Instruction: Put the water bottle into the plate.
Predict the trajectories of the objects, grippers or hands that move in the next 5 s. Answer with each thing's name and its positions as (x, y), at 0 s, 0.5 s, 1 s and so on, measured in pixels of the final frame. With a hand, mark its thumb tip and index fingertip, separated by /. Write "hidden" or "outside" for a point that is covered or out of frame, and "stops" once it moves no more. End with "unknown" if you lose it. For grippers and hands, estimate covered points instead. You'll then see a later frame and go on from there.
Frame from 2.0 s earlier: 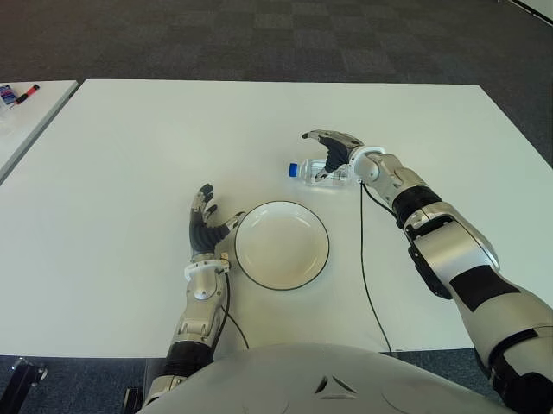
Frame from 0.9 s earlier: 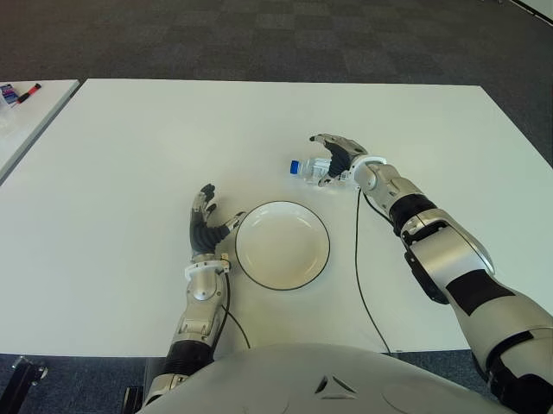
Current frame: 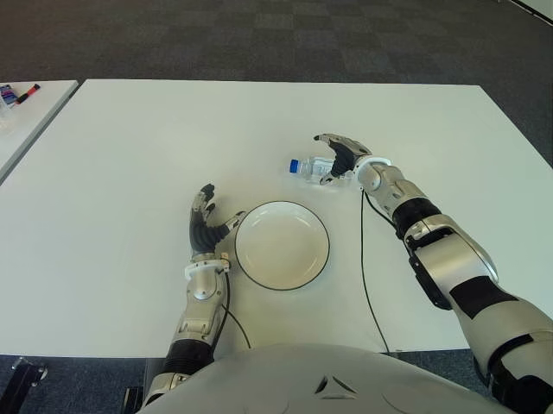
right robot hand: (321, 183)/(314, 138) (321, 182)/(316, 138) (321, 181)/(317, 137) (321, 187)/(314, 145) (319, 194)/(308, 156) (320, 197)/(306, 162) (318, 198)/(301, 163) (318, 199)/(298, 160) (315, 199)/(302, 164) (304, 198)/(300, 168) (298, 199)/(300, 171)

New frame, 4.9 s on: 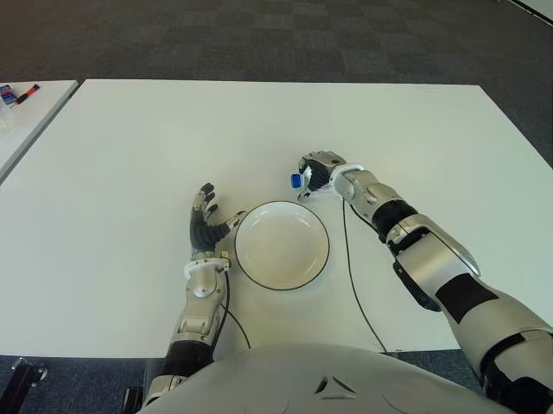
right robot hand: (299, 200)/(301, 171) (297, 196)/(298, 171) (294, 195)/(298, 172) (294, 196)/(298, 173) (294, 197)/(297, 173) (294, 199)/(297, 174) (294, 200)/(297, 174) (292, 199)/(294, 172) (290, 196)/(290, 162) (290, 195)/(290, 159) (291, 194)/(292, 157)

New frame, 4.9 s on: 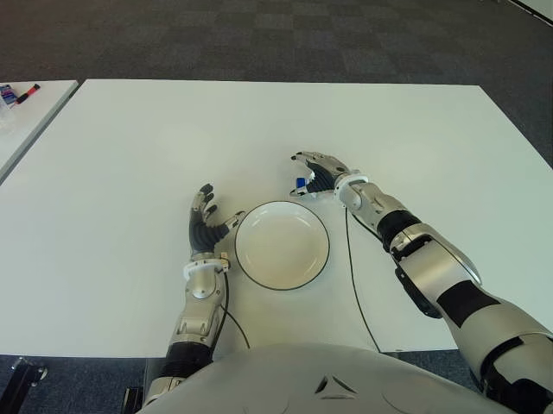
right robot hand: (290, 194)/(292, 158) (292, 194)/(293, 156) (294, 190)/(295, 151) (296, 183)/(297, 141) (298, 175)/(299, 131) (305, 175)/(307, 133) (312, 178)/(316, 139) (320, 180)/(324, 144) (325, 185)/(328, 146) (331, 190)/(333, 148) (331, 192)/(332, 151)

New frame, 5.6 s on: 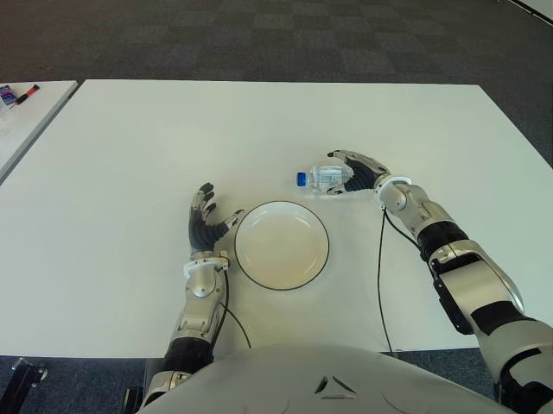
right robot hand: (327, 191)/(327, 154) (325, 192)/(324, 155) (324, 191)/(321, 154) (322, 191)/(319, 153) (322, 190)/(318, 152) (322, 190)/(316, 153) (322, 194)/(314, 157) (321, 196)/(313, 159) stops

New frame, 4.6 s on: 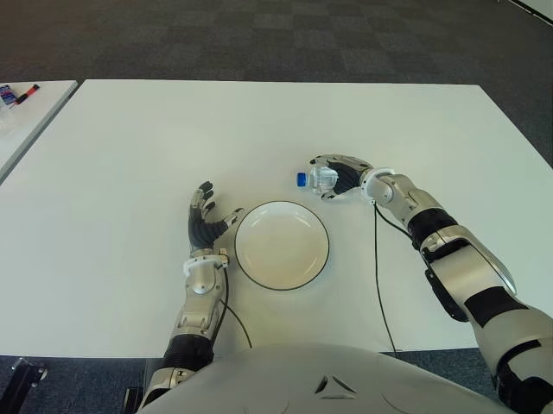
right robot hand: (321, 198)/(310, 161) (324, 198)/(313, 161) (325, 197)/(316, 161) (326, 196)/(319, 160) (328, 195)/(322, 159) (328, 195)/(323, 159) (329, 195)/(324, 160) (327, 197)/(321, 162) (323, 199)/(317, 165) (321, 200)/(314, 166) (318, 199)/(309, 166)

